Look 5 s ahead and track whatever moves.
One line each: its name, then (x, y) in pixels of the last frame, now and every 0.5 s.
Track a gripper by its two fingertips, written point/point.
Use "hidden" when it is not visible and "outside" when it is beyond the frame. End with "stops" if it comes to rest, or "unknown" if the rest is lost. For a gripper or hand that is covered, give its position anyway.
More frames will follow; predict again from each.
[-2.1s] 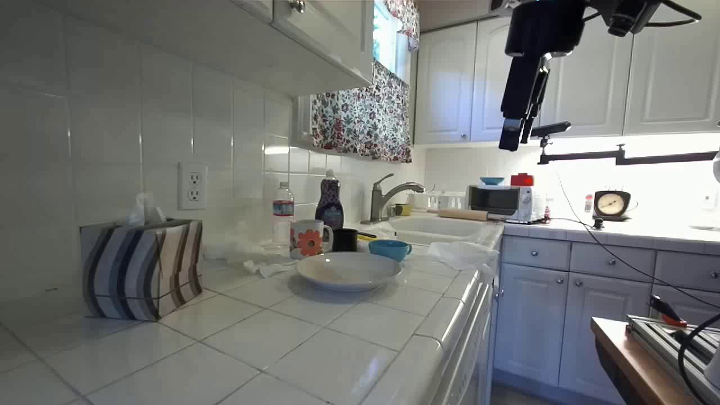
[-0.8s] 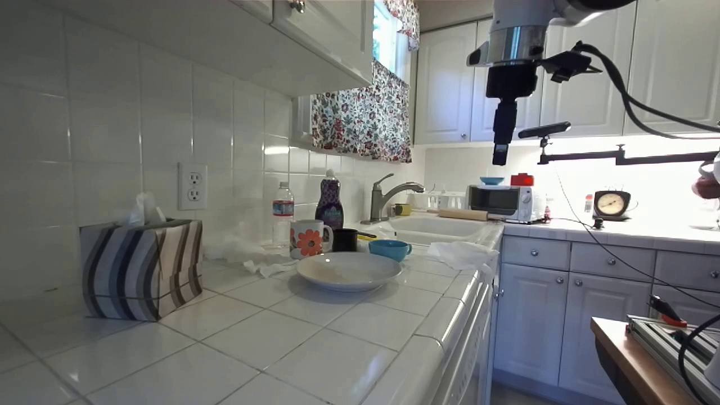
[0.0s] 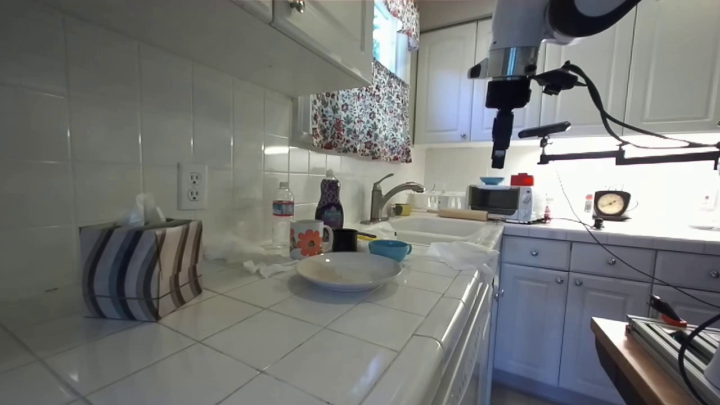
gripper: (495, 159)/(496, 168) (483, 172)/(491, 179) (458, 187)/(474, 196) (428, 197)/(448, 206) (425, 201)/(448, 210) (420, 222)/(446, 231) (414, 233)/(440, 242) (403, 234)/(426, 243) (399, 240)/(420, 248) (401, 248)/(413, 253) (405, 251)/(408, 252)

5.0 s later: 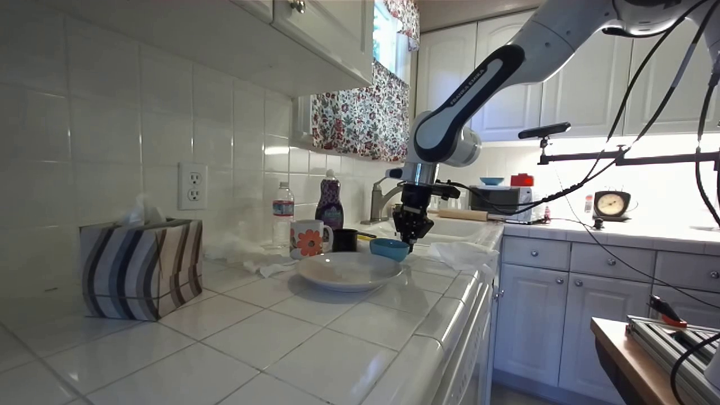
blue bowl: (389, 250) (387, 232) (384, 214) (364, 216) (342, 221) (319, 228) (303, 261) (303, 283) (304, 290) (306, 297) (306, 297)
gripper: (405, 251)/(408, 252) (403, 244)/(406, 246) (399, 215)/(403, 217) (383, 212)/(388, 214) (362, 208)/(367, 209) (331, 224)/(337, 226) (314, 254)/(320, 256) (314, 274)/(321, 275) (316, 284)/(323, 285) (310, 283)/(329, 285) (300, 245)/(338, 252)

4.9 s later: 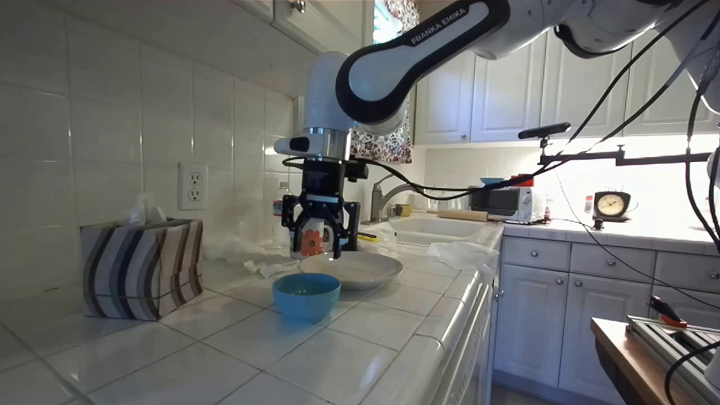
gripper: (299, 253)/(335, 259) (346, 223)/(379, 232) (412, 220)/(436, 228) (429, 219)/(451, 226) (444, 227)/(455, 236) (473, 243)/(475, 252) (486, 228)/(481, 237) (483, 227)/(477, 237) (477, 239)/(470, 250) (471, 250)/(467, 257) (469, 254)/(467, 257)

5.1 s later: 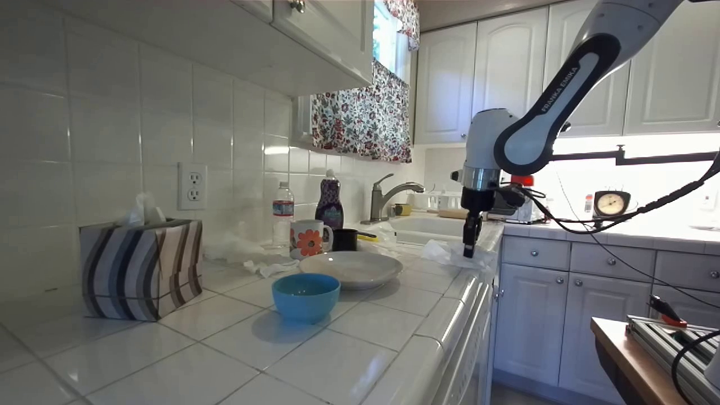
white paper tissue: (458, 256) (455, 254) (440, 252) (419, 252) (404, 252) (389, 251) (376, 251) (378, 253) (395, 256) (418, 255) (424, 256)
gripper: (469, 254)/(467, 257) (465, 253)/(465, 253) (450, 249)/(450, 249) (426, 251)/(426, 251) (405, 253)/(405, 253) (386, 257)/(385, 257) (370, 259)/(370, 259) (368, 263)/(368, 263) (394, 267)/(394, 267) (424, 261)/(424, 261) (439, 256)/(438, 256)

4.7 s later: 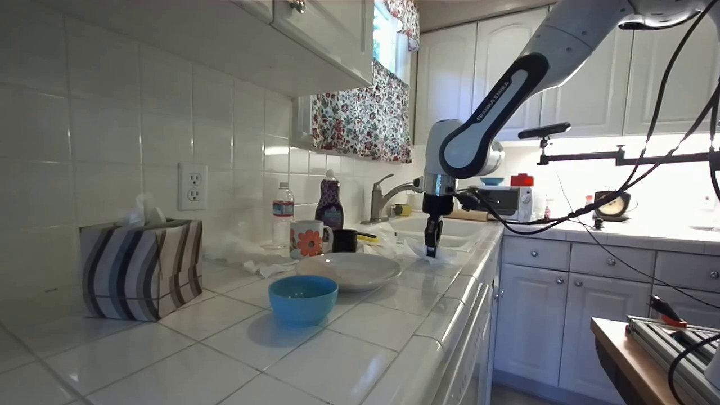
white paper tissue: (425, 254) (424, 256) (422, 258) (423, 259) (438, 254) (449, 250) (437, 254) (424, 259) (410, 258) (400, 254) (387, 252)
gripper: (430, 258)/(430, 259) (436, 258)/(436, 258) (422, 267)/(422, 267) (425, 268)/(425, 268) (445, 260)/(445, 260) (466, 254)/(466, 254) (451, 259)/(451, 259) (428, 265)/(428, 265) (411, 264)/(411, 264) (405, 259)/(405, 259) (387, 257)/(387, 257)

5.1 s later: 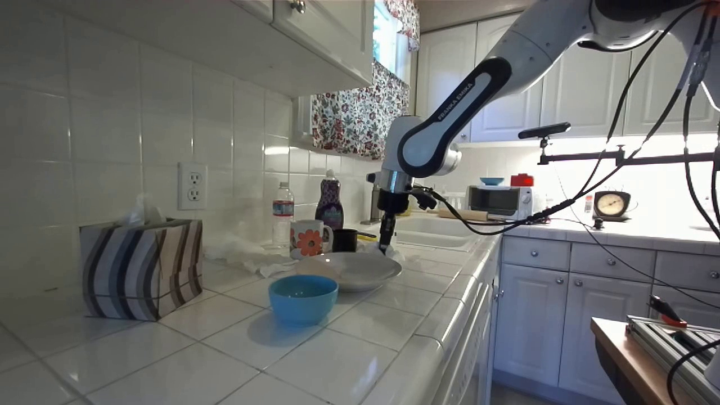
white paper tissue: (384, 252) (368, 250) (365, 249) (363, 249) (388, 254) (423, 254) (426, 256) (426, 258) (418, 264) (423, 261) (443, 252)
gripper: (382, 256)/(382, 256) (363, 255)/(363, 256) (348, 258)/(348, 259) (355, 259)/(354, 260) (389, 263)/(389, 264) (425, 260)/(425, 260) (446, 255)/(446, 255) (434, 260)/(434, 260) (419, 270)/(419, 270) (422, 267)/(422, 267) (445, 255)/(445, 255)

